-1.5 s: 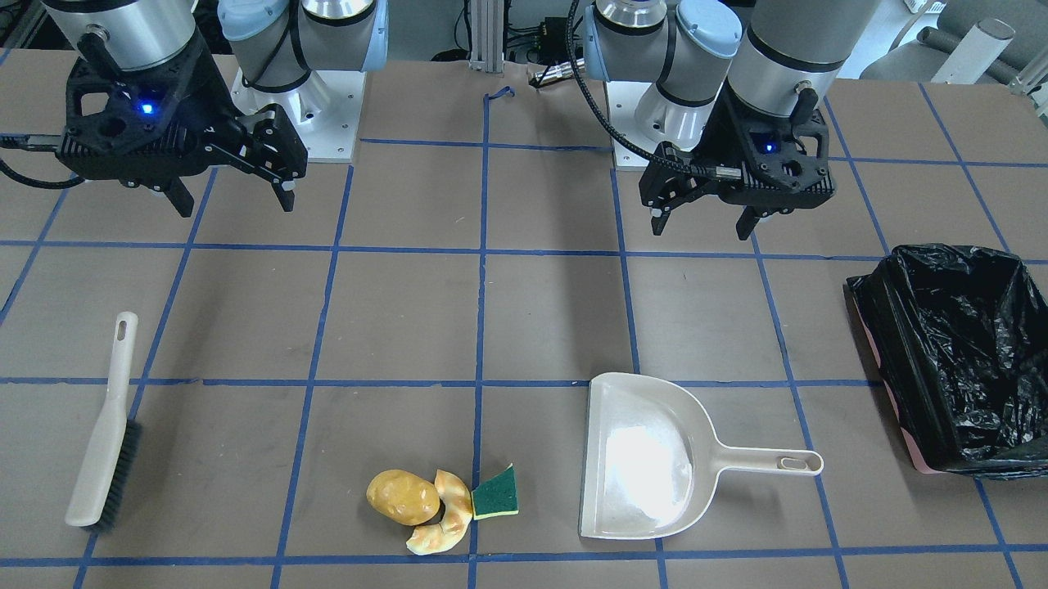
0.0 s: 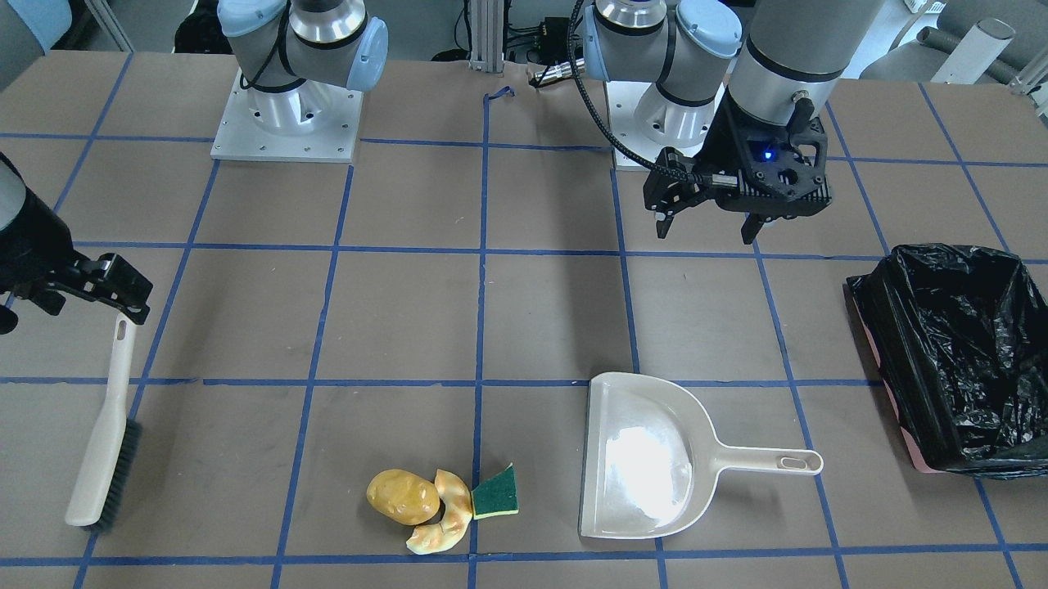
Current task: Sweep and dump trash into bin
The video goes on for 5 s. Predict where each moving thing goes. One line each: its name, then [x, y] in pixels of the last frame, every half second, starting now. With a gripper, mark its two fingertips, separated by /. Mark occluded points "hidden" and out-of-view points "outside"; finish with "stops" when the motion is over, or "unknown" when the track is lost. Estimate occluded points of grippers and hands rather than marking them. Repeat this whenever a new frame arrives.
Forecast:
white hand brush: [106, 430] [106, 430] [106, 430] [106, 430] [106, 430] [106, 430] [106, 430] [103, 429] [124, 438] [167, 454] [209, 466]
robot's left gripper: [739, 241]/[661, 236] [716, 291]/[646, 286] [725, 383]/[657, 364] [765, 446]/[706, 399] [750, 469]/[716, 406] [784, 488]/[760, 423] [777, 508]/[757, 444] [773, 489]/[757, 430] [782, 495]/[763, 435] [781, 492]/[760, 430] [770, 477]/[762, 449]
robot's right gripper: [144, 316]/[67, 307] [93, 362]/[21, 355] [112, 375]/[48, 370] [141, 372]/[80, 369] [152, 366]/[97, 364] [147, 365]/[111, 363] [138, 365]/[121, 364] [140, 363]/[123, 362] [138, 366]/[120, 365] [184, 382]/[165, 383] [226, 393]/[207, 395]

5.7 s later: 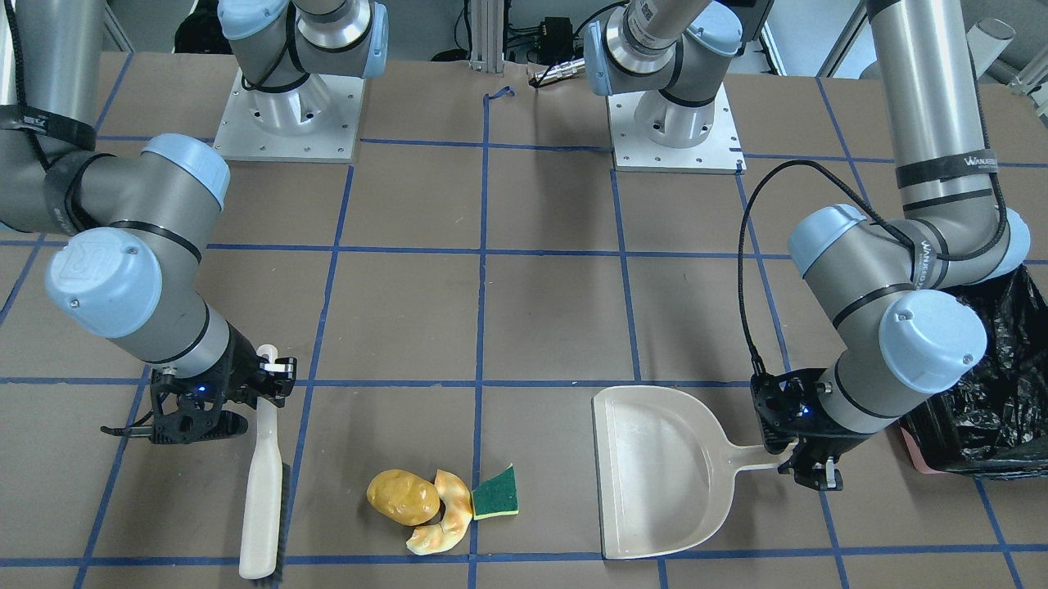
white hand brush: [264, 471] [296, 473] [325, 474] [348, 471] [373, 467] [403, 461] [439, 453] [475, 445] [510, 437] [540, 429] [570, 422]
yellow-brown potato: [403, 496] [403, 496] [405, 496] [410, 496] [419, 493] [441, 485] [477, 477] [514, 469] [549, 462] [580, 456] [610, 451]
curved croissant piece: [445, 515] [445, 515] [445, 515] [445, 515] [448, 516] [463, 516] [498, 512] [532, 508] [564, 505] [590, 504] [616, 503]
green and yellow sponge piece: [496, 494] [496, 494] [496, 494] [496, 494] [501, 495] [518, 495] [547, 488] [577, 481] [606, 477] [633, 481] [660, 486]
robot's right gripper: [284, 398]/[265, 400] [326, 398]/[308, 398] [347, 407]/[328, 408] [372, 405]/[354, 405] [392, 400]/[375, 400] [414, 396]/[396, 397] [448, 389]/[431, 391] [486, 378]/[469, 379] [517, 364]/[500, 365] [559, 362]/[542, 362] [606, 349]/[589, 348]

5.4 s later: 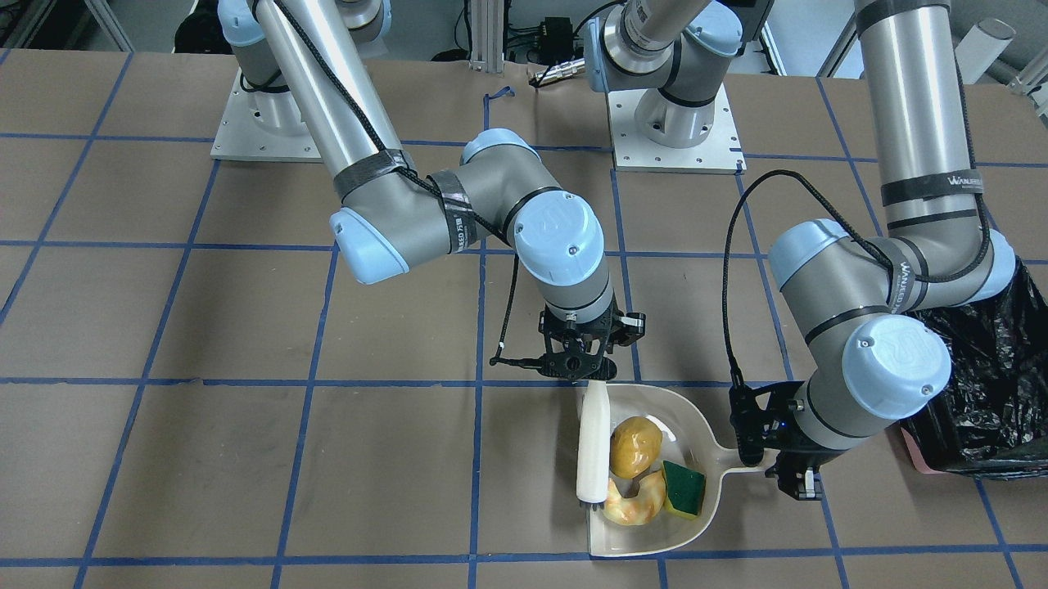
white hand brush: [594, 416] [538, 424] [417, 439] [284, 452] [134, 461] [101, 458] [103, 454] [108, 450] [114, 444] [119, 435] [121, 430]
white dustpan: [680, 468] [678, 466] [669, 467] [658, 464] [643, 445] [677, 423] [779, 391] [901, 355] [1001, 323] [1025, 305] [1035, 300]
yellow-brown potato: [635, 447] [621, 444] [611, 443] [605, 439] [606, 419] [657, 387] [763, 354] [886, 320] [990, 291] [1029, 274] [1019, 279]
curved croissant piece: [637, 502] [627, 501] [617, 500] [606, 496] [593, 482] [633, 466] [746, 437] [882, 403] [995, 373] [1030, 358] [1029, 358]
green and yellow sponge piece: [683, 489] [680, 489] [671, 488] [661, 484] [649, 467] [683, 445] [787, 411] [915, 373] [1014, 344] hidden hidden
robot's left gripper: [769, 474]/[764, 450] [768, 474]/[763, 450] [767, 474]/[762, 450] [748, 473]/[743, 449] [732, 453]/[727, 428] [763, 424]/[754, 398] [872, 373]/[859, 348] [1007, 331]/[993, 308] outside outside outside
robot's right gripper: [608, 342]/[591, 342] [558, 344]/[539, 343] [478, 355]/[458, 354] [315, 379]/[295, 376] [171, 390]/[151, 386] [129, 388]/[110, 387] [136, 386]/[117, 385] [144, 381]/[126, 380] [145, 379]/[128, 378] [151, 380]/[119, 378] [151, 382]/[107, 380]

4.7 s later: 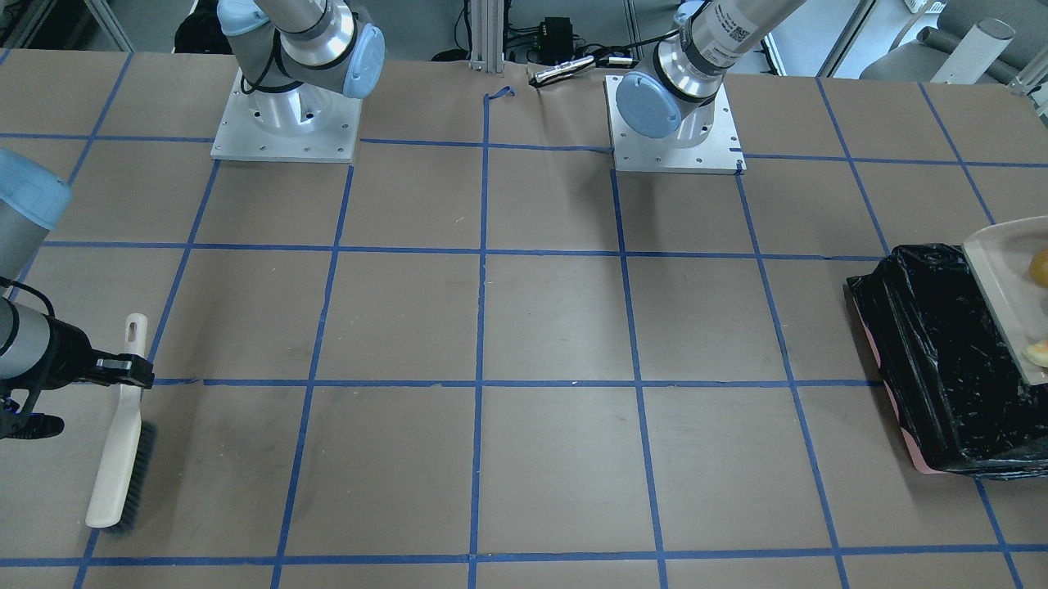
white dustpan: [1035, 298] [1035, 302] [1035, 306] [1038, 309] [1042, 310] [1043, 309] [1008, 315] [929, 330] [850, 346] [778, 382] [717, 451]
yellow-brown potato: [1046, 267] [998, 288] [949, 309] [926, 319] [927, 319] [927, 319] [927, 319] [927, 319] [927, 319] [927, 319] hidden
curved croissant piece: [1045, 352] [1017, 363] [988, 374] hidden hidden hidden hidden hidden hidden hidden hidden
green and yellow sponge piece: hidden hidden [1042, 330] [1042, 333] [1024, 343] [978, 364] [953, 375] hidden hidden hidden hidden
robot's left gripper: outside outside outside outside outside outside outside outside [1025, 358]/[1021, 333] [889, 422]/[887, 396] [818, 479]/[814, 453]
robot's right gripper: [153, 381]/[115, 378] [143, 383]/[90, 380] [186, 333]/[105, 337] [248, 229]/[161, 241] [240, 212]/[149, 222] stops

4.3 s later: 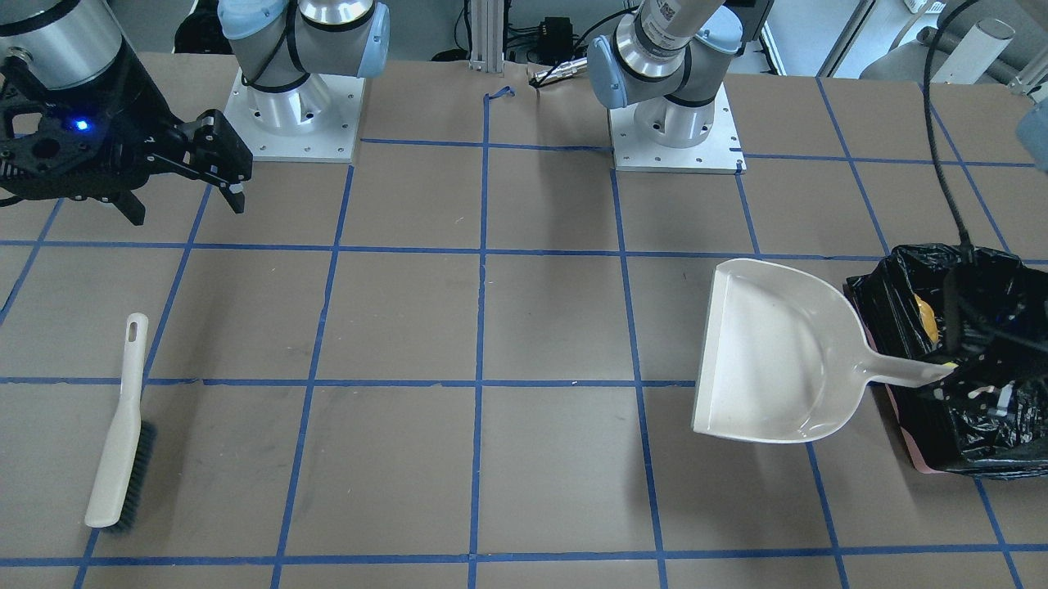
white dustpan: [802, 355] [741, 424] [699, 470] [693, 470] [687, 469] [681, 466] stops
robot's left gripper: [928, 392]/[927, 366] [845, 465]/[842, 439] [788, 488]/[784, 462] [781, 491]/[778, 466] [782, 487]/[779, 461] [775, 481]/[771, 456] [777, 479]/[773, 455] [775, 478]/[770, 454] [774, 475]/[768, 445] [786, 454]/[777, 417] [805, 382]/[779, 346]

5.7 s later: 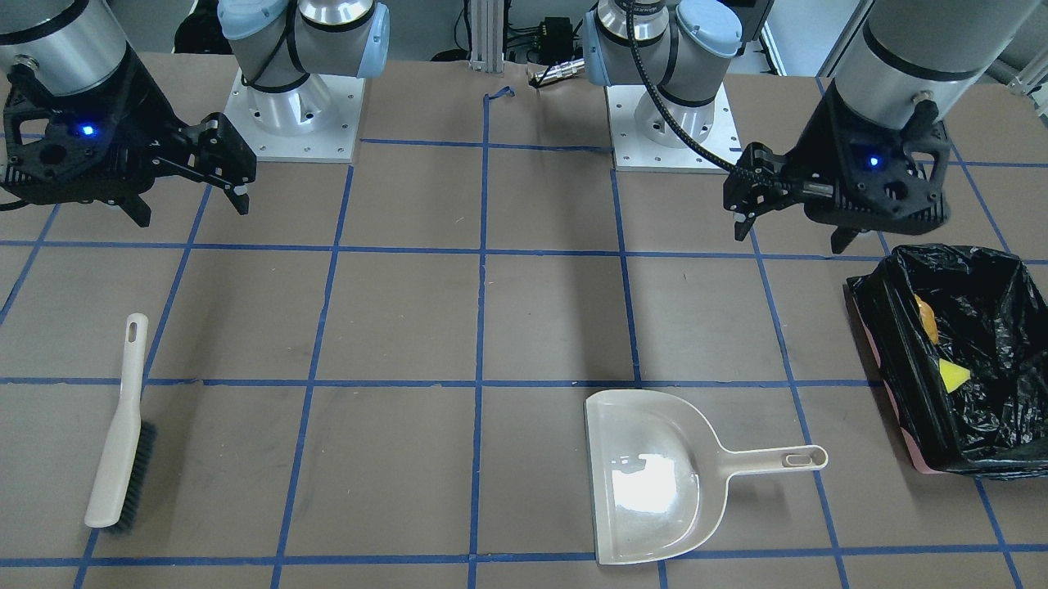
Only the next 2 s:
robot's left gripper: [826, 251]/[738, 238] [785, 209]/[705, 207] [789, 208]/[709, 209] [783, 215]/[704, 214] [767, 224]/[688, 219]

